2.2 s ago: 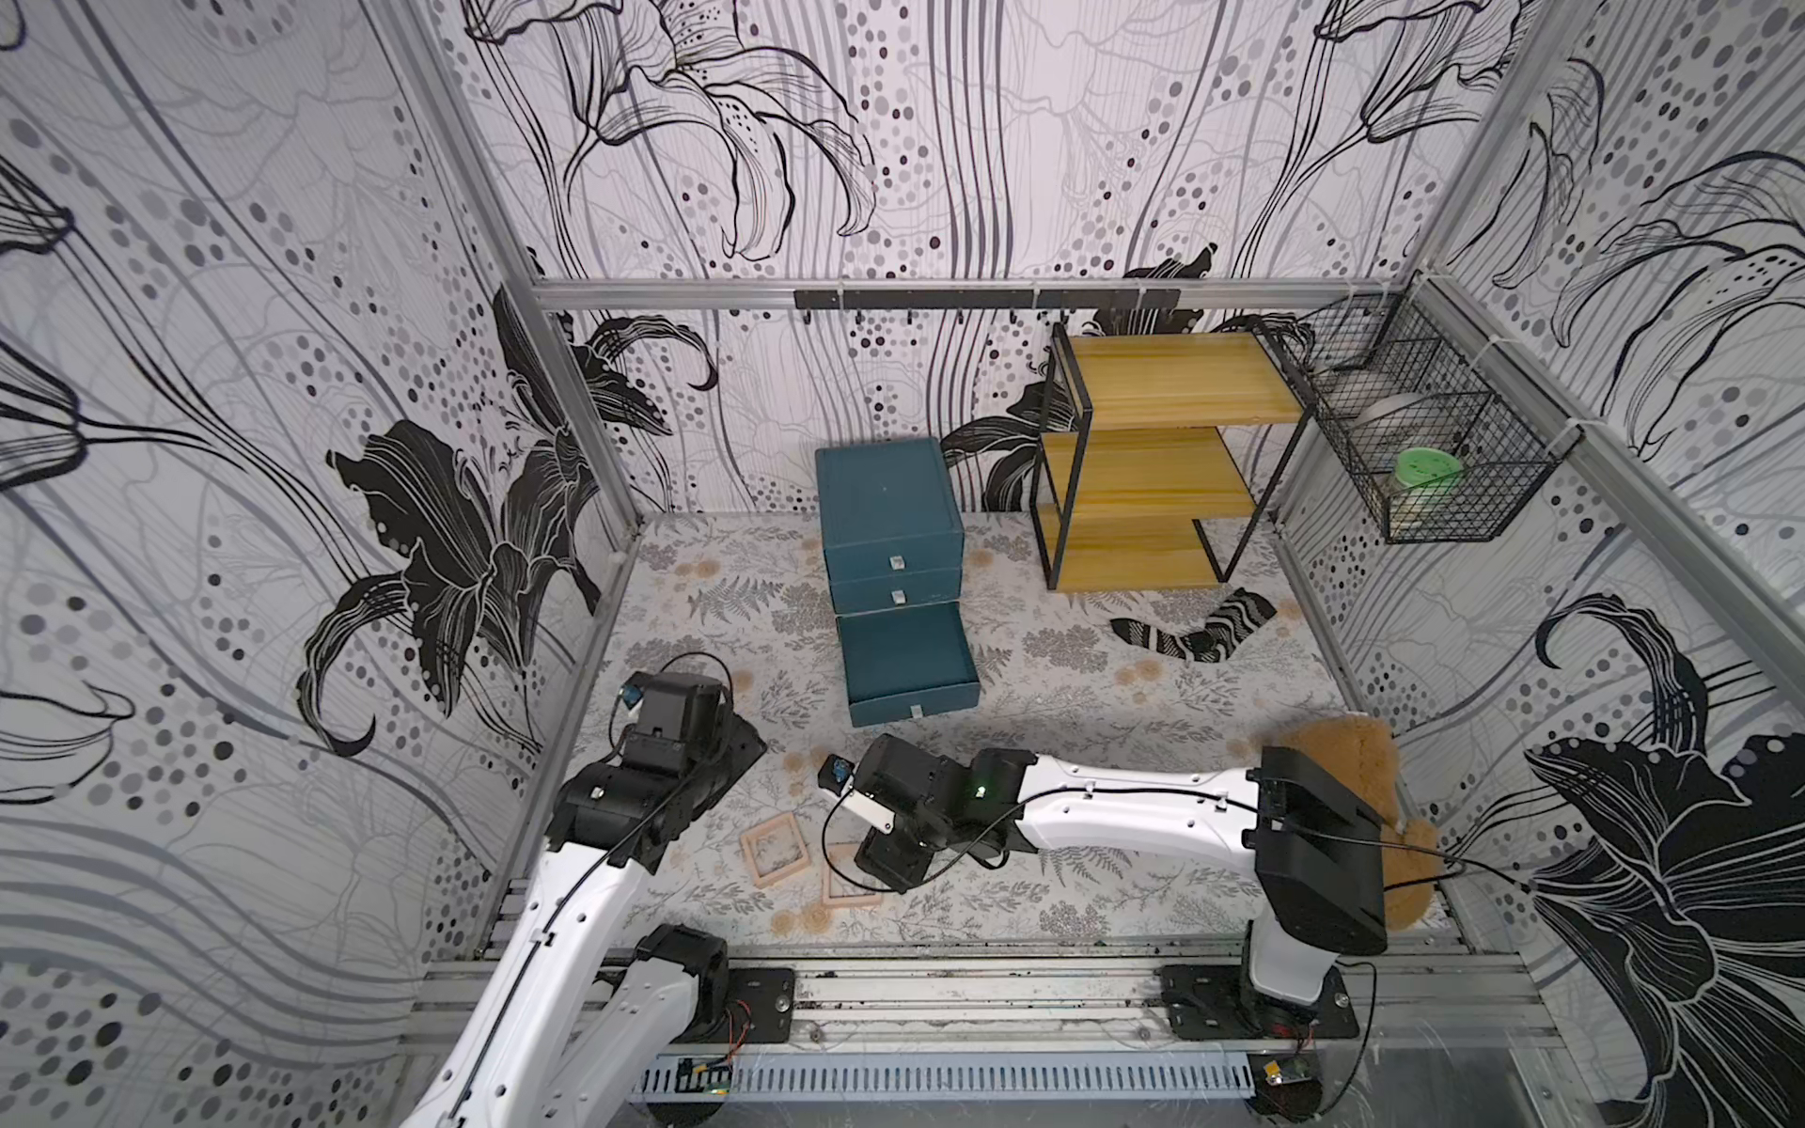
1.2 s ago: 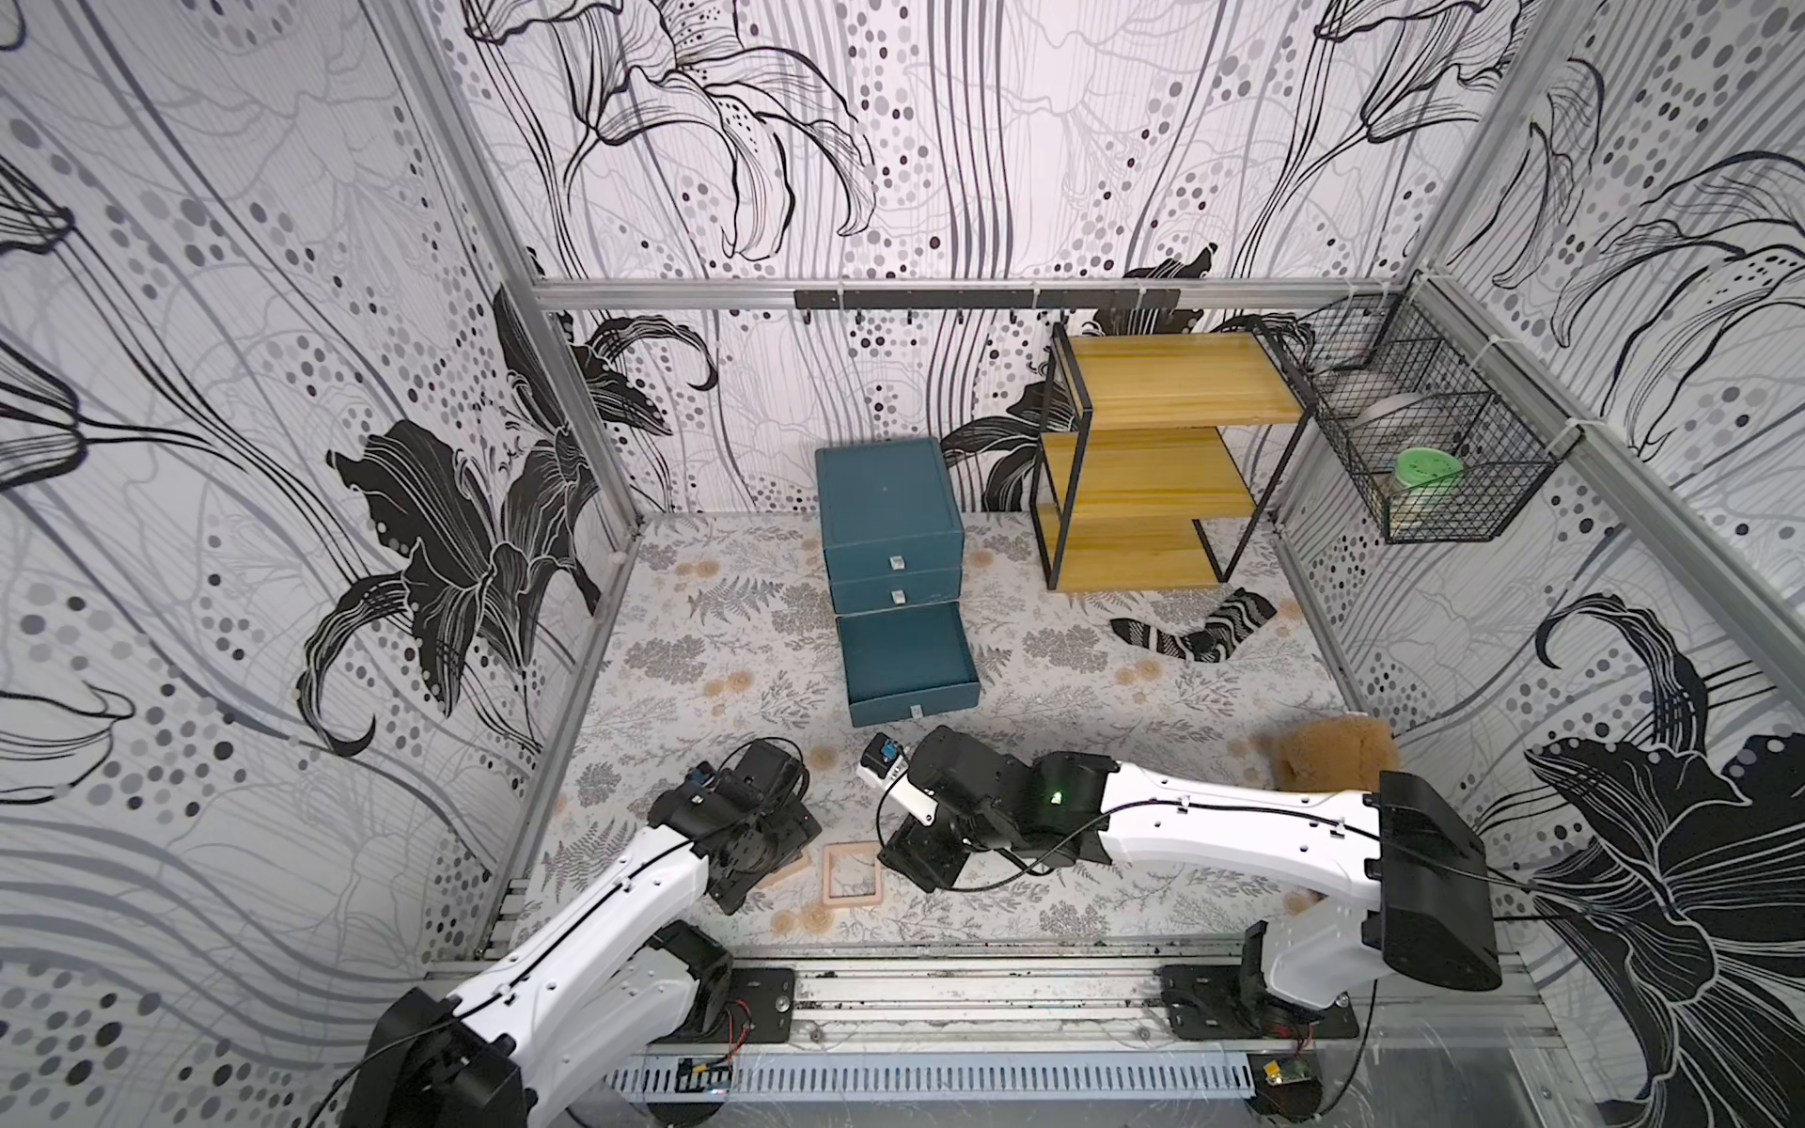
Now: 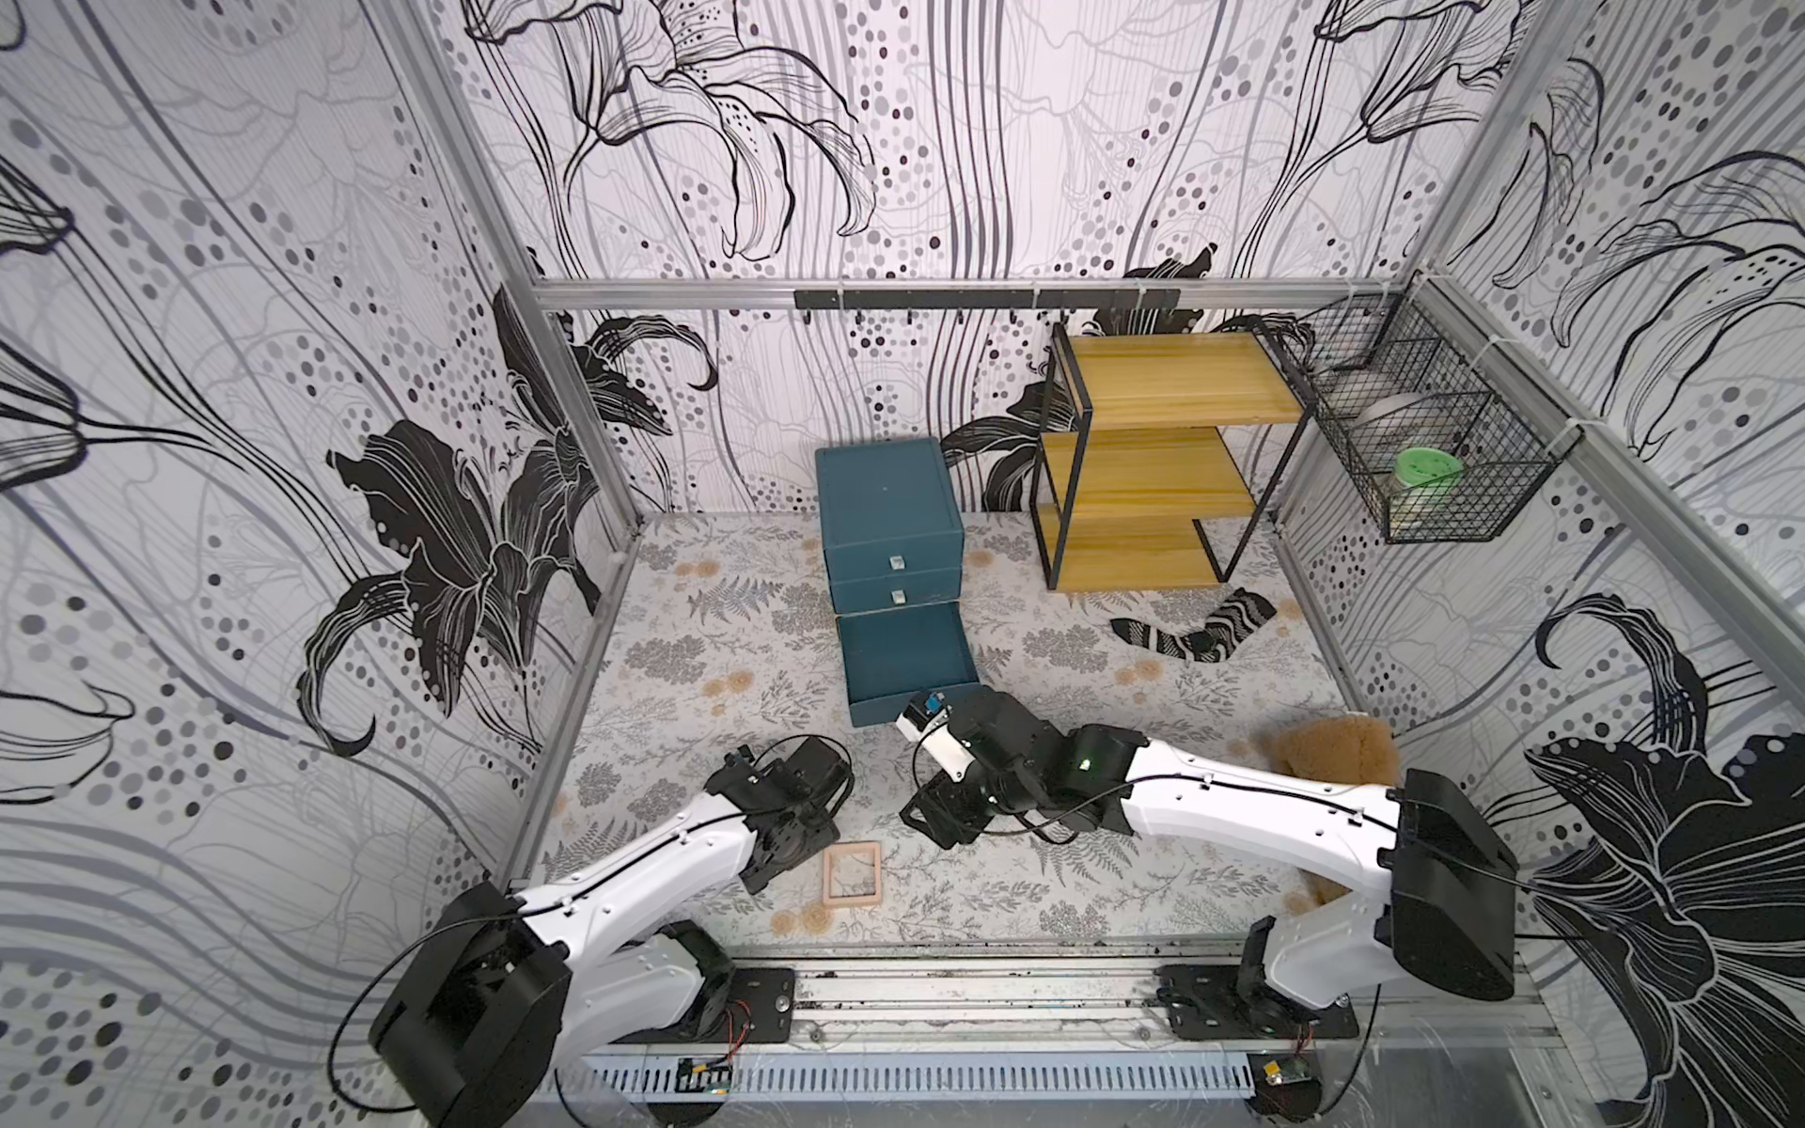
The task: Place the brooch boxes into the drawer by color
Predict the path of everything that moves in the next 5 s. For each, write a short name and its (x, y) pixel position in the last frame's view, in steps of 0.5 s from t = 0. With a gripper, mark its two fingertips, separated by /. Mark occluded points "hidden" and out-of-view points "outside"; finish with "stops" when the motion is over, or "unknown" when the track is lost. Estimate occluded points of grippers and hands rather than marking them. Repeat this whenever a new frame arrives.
left gripper: (776, 807)/(793, 857) (832, 722)/(846, 770) (908, 646)/(917, 688) (937, 635)/(945, 677) (939, 639)/(947, 681) (937, 646)/(945, 686) (939, 648)/(947, 690) (936, 637)/(944, 686) (904, 662)/(913, 714) (872, 775)/(879, 832) (851, 834)/(854, 893)
right gripper: (902, 818)/(917, 801) (948, 725)/(956, 711) (981, 688)/(984, 674) (1006, 675)/(1009, 663) (1024, 677)/(1027, 666) (1026, 680)/(1029, 668) (1024, 680)/(1027, 668) (1019, 685)/(1022, 674) (997, 712)/(1003, 701) (992, 734)/(998, 723) (987, 751)/(996, 739)

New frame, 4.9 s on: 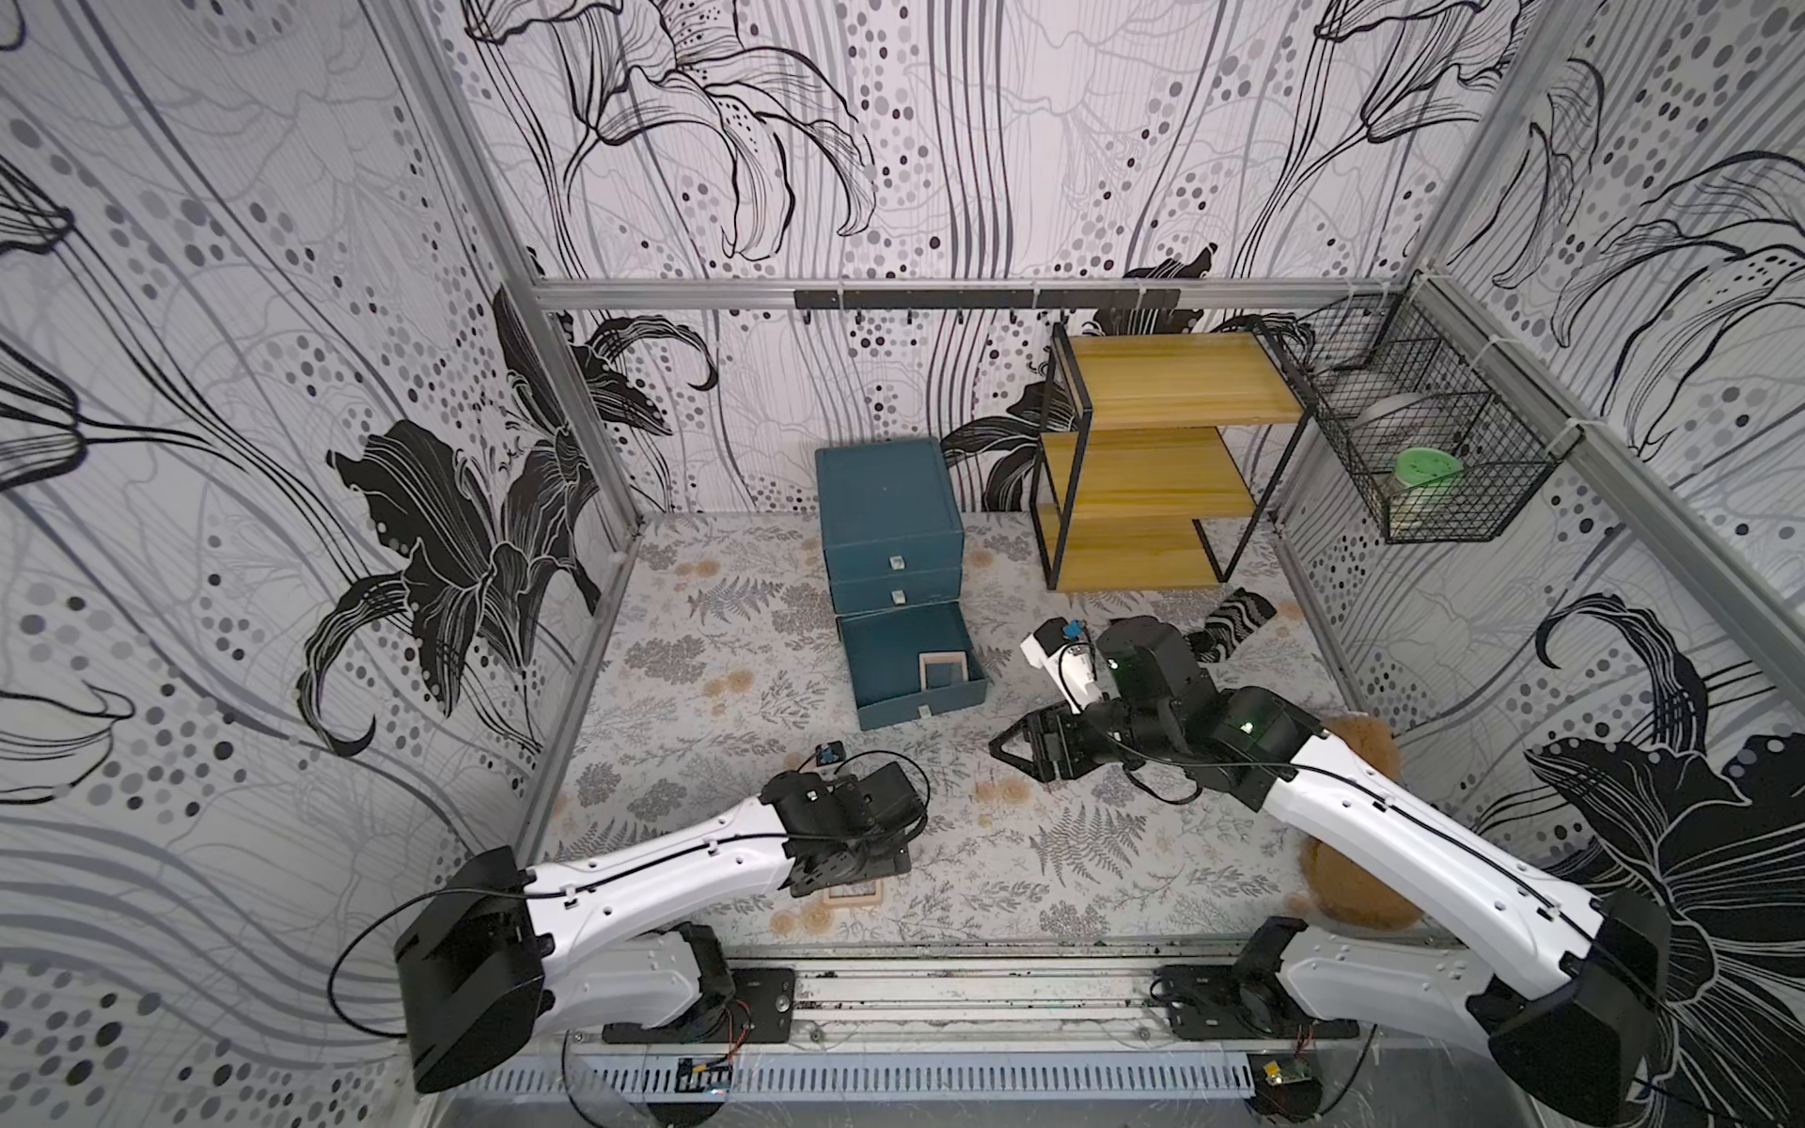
pink square brooch box: (852, 871) (852, 871) hidden hidden hidden (902, 688) (896, 671) stops
left gripper: (852, 832)/(854, 891) (849, 841)/(852, 898) (851, 845)/(852, 900) (852, 849)/(854, 900) (892, 785)/(897, 836) (902, 698)/(907, 745) (893, 649)/(899, 693) (889, 649)/(897, 691) (888, 651)/(896, 693) (888, 657)/(894, 697) (892, 633)/(902, 679)
right gripper: (987, 750)/(996, 739) (987, 752)/(996, 741) (987, 753)/(996, 742) (987, 753)/(996, 742) (996, 740)/(1002, 729) (997, 715)/(1002, 704) stops

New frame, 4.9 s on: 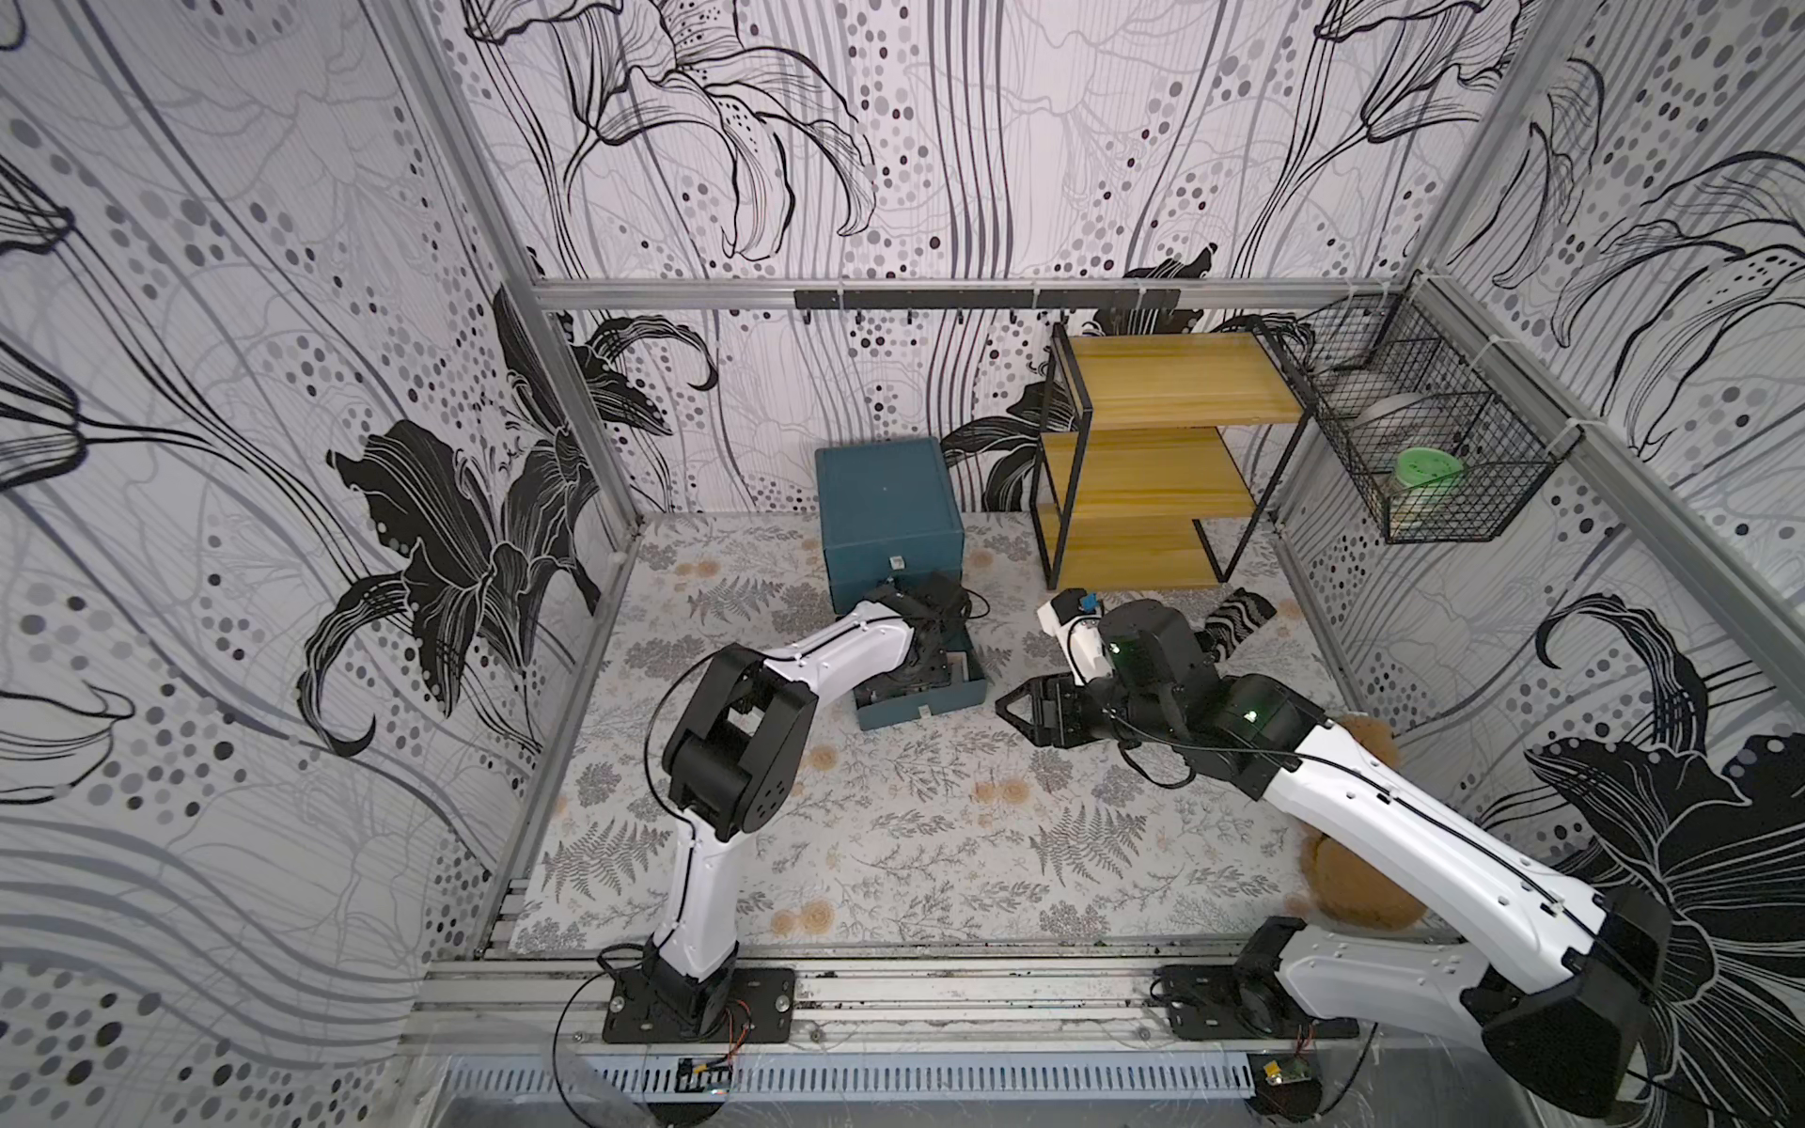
pink square brooch box: (942, 671) (942, 671) (942, 671) (942, 671) (942, 671) (939, 666) (930, 633) hidden hidden hidden hidden
pink square brooch box: (891, 677) (891, 677) (891, 677) (891, 677) (891, 677) (888, 671) (881, 638) hidden hidden hidden hidden
teal drawer: (914, 666) (914, 666) (914, 666) (914, 666) (914, 666) (908, 660) (900, 629) (895, 603) (894, 591) stops
left gripper: (888, 651)/(897, 699) (902, 584)/(917, 623) (838, 519)/(857, 547) (837, 511)/(851, 536) (834, 518)/(848, 542) (832, 525)/(846, 547) (830, 526)/(844, 549) (829, 527)/(843, 550) (829, 527)/(843, 550) (803, 552)/(830, 566) (753, 599)/(804, 597)
right gripper: (996, 708)/(1001, 697) (993, 713)/(998, 702) (984, 728)/(990, 716) (982, 731)/(988, 720) (964, 717)/(970, 706) (948, 699)/(953, 688) (926, 667)/(932, 655) (911, 636)/(916, 627) (907, 623)/(912, 613) (961, 638)/(981, 629) (1061, 665)/(1107, 661)

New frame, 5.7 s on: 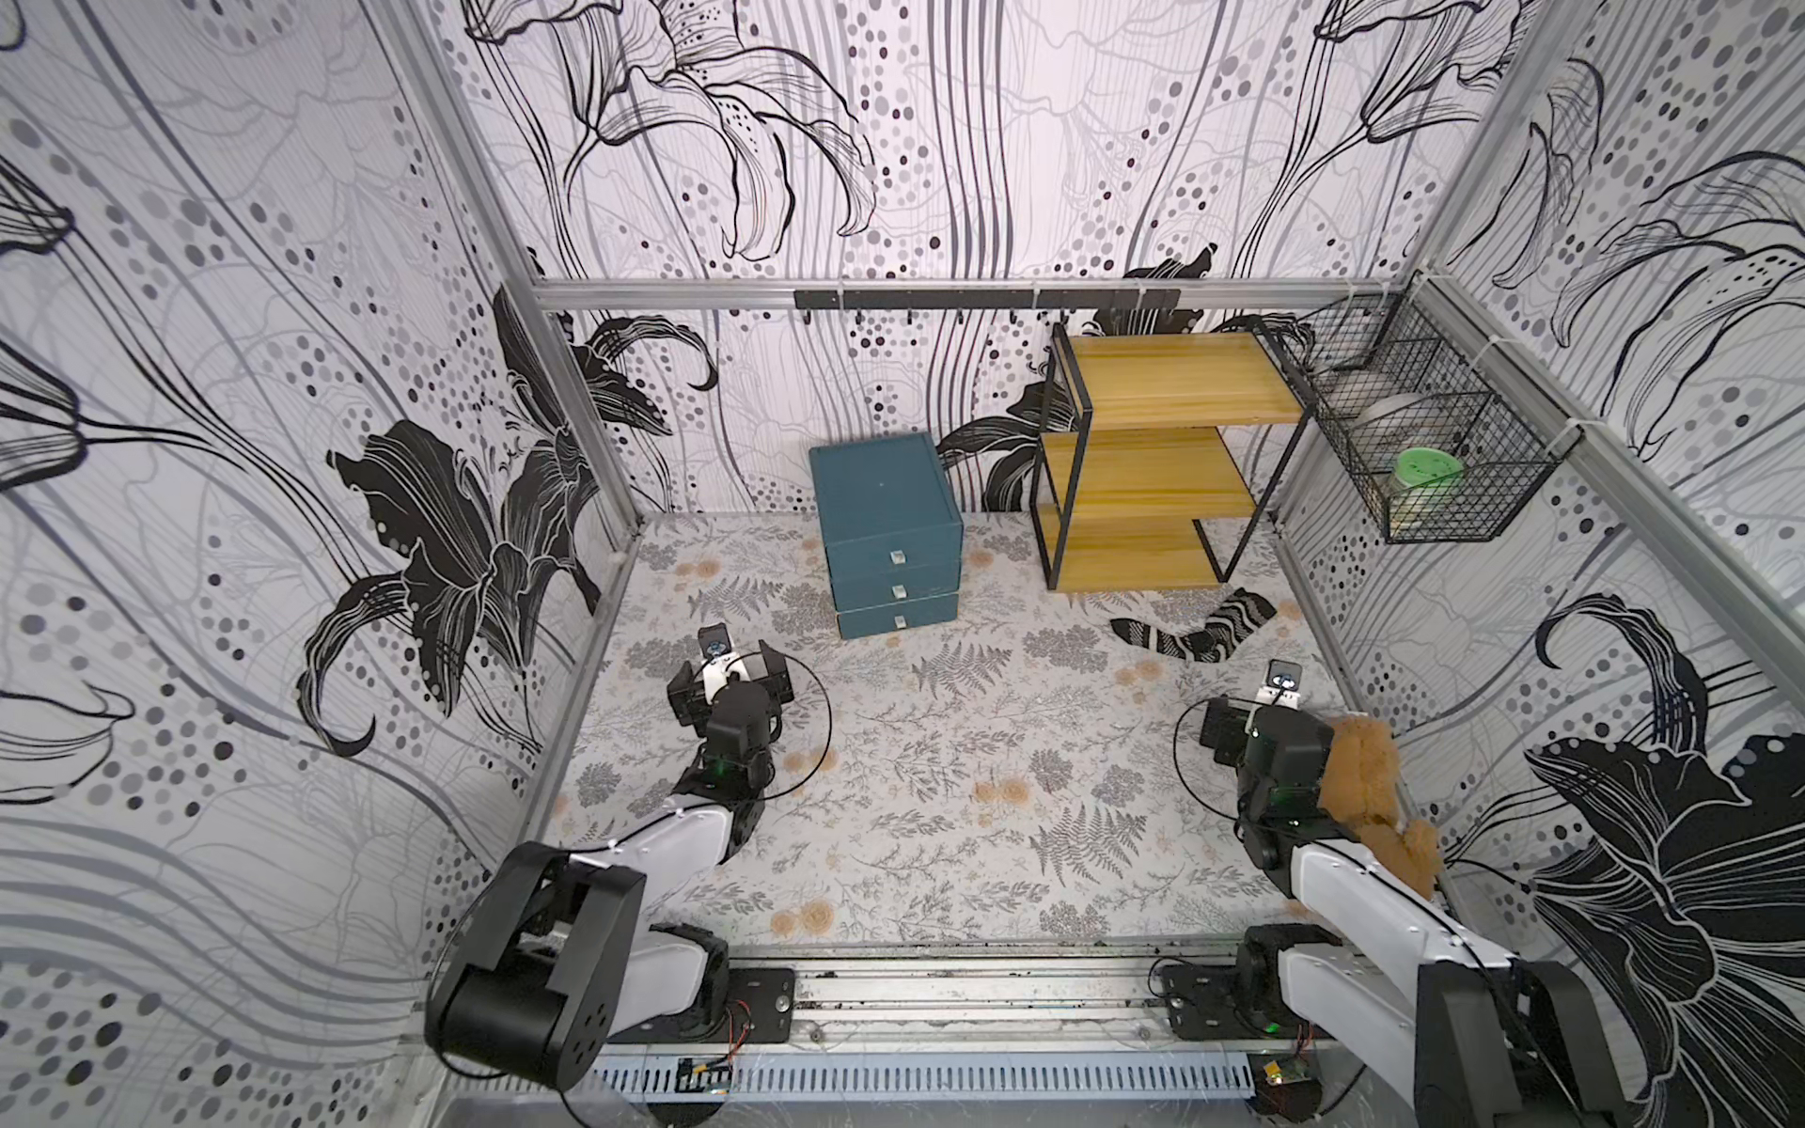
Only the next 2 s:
right gripper: (1207, 705)/(1292, 708) (1196, 674)/(1283, 685) (1182, 666)/(1269, 674) stops

